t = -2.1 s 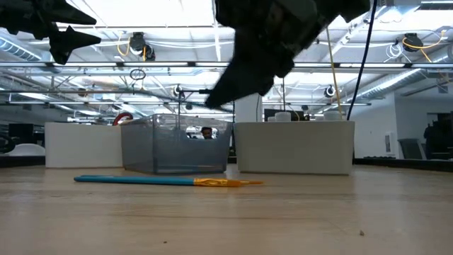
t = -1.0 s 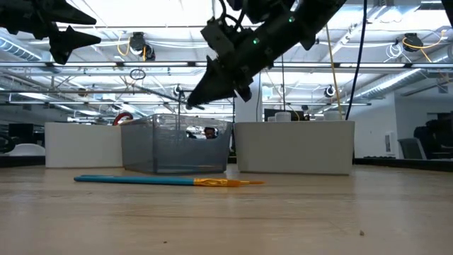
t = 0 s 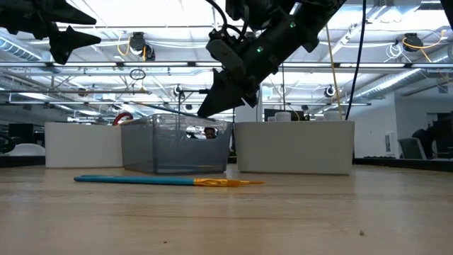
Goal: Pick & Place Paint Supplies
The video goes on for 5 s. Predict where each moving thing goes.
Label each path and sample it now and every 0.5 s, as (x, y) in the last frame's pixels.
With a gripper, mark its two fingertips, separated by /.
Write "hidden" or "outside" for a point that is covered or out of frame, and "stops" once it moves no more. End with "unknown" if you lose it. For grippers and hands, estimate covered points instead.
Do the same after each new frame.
thin blue paintbrush: (172, 110) (174, 113) (176, 116) (178, 119) (178, 119) (178, 120) (178, 122) (177, 123) (178, 141) (180, 168) (180, 168)
robot's right gripper: (200, 122)/(200, 122) (200, 122)/(200, 122) (207, 128)/(207, 128) (208, 129)/(208, 129) (208, 129)/(208, 129) (208, 130)/(208, 130) (209, 130)/(209, 130) (209, 130)/(209, 130) (209, 130)/(209, 131) (169, 80)/(176, 90) (163, 15)/(172, 36)

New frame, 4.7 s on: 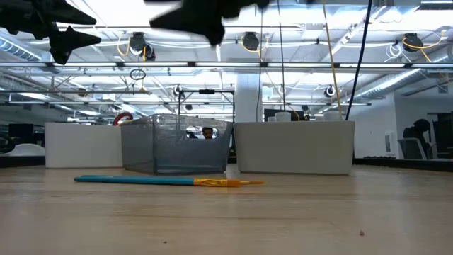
wide blue paintbrush with gold ferrule: (157, 181) (157, 181) (151, 181) (149, 182) (149, 182) (149, 182) (144, 182) (134, 183) (187, 93) (244, 3) (253, 1)
robot's left gripper: (102, 41)/(97, 24) (102, 41)/(97, 24) (102, 41)/(97, 24) (106, 46)/(102, 31) (118, 72)/(109, 60) stops
robot's right gripper: (145, 19)/(152, 40) (195, 92)/(199, 99) (214, 197)/(216, 188) (197, 167)/(202, 163) (210, 170)/(213, 166) (209, 205)/(214, 199) (226, 217)/(227, 214) (221, 215)/(221, 214) (232, 126)/(232, 126) (293, 56)/(293, 56) (295, 47)/(295, 47)

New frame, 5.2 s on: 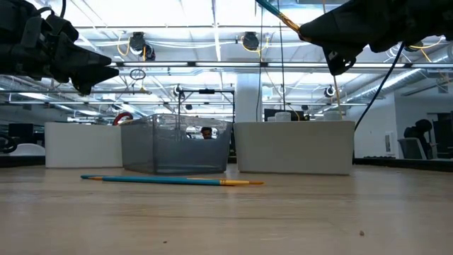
wide blue paintbrush with gold ferrule: (256, 0) (256, 0) (240, 1) (248, 0) (270, 0) (293, 0) hidden hidden hidden hidden hidden
robot's right gripper: (295, 47)/(295, 47) (295, 47)/(295, 47) (283, 53)/(283, 53) (284, 51)/(284, 51) (291, 37)/(291, 37) (302, 23)/(302, 23) outside outside outside stops

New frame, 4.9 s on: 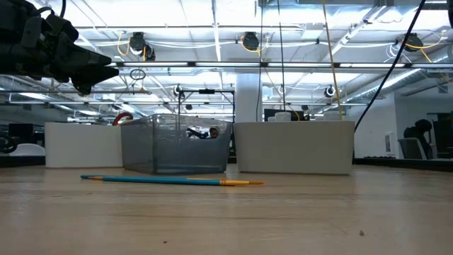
wide blue paintbrush with gold ferrule: hidden hidden hidden (242, 18) (214, 65) (186, 99) (178, 128) (178, 150) (177, 167) stops
robot's right gripper: outside outside outside (280, 47)/(280, 47) (248, 71)/(248, 71) (213, 113)/(213, 113) (206, 129)/(206, 129) (197, 127)/(203, 129) (162, 68)/(170, 81) outside/(158, 24) (243, 146)/(244, 148)

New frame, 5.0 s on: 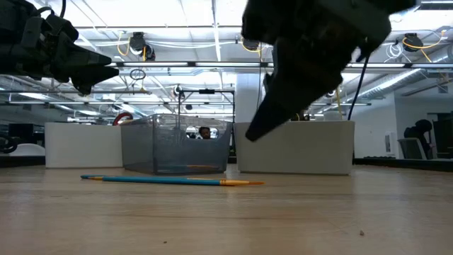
blue paintbrush with pointed orange tip: (183, 181) (183, 181) (183, 181) (183, 181) (183, 181) (175, 182) (168, 171) (155, 143) (137, 99) (138, 0) hidden
robot's right gripper: (243, 146)/(244, 148) (252, 177)/(251, 176) (226, 129)/(229, 130) (250, 203)/(249, 193) (255, 211)/(254, 206) (254, 209)/(254, 209) (246, 196)/(246, 196) (227, 154)/(227, 154) (216, 114)/(216, 114) (195, 34)/(195, 34) (205, 9)/(205, 9)

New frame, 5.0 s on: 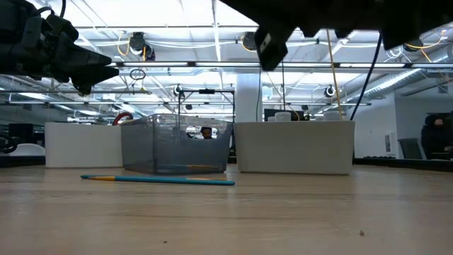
robot's right gripper: (205, 9)/(205, 9) outside outside outside outside outside outside outside outside (244, 27)/(244, 27) (245, 39)/(245, 39)

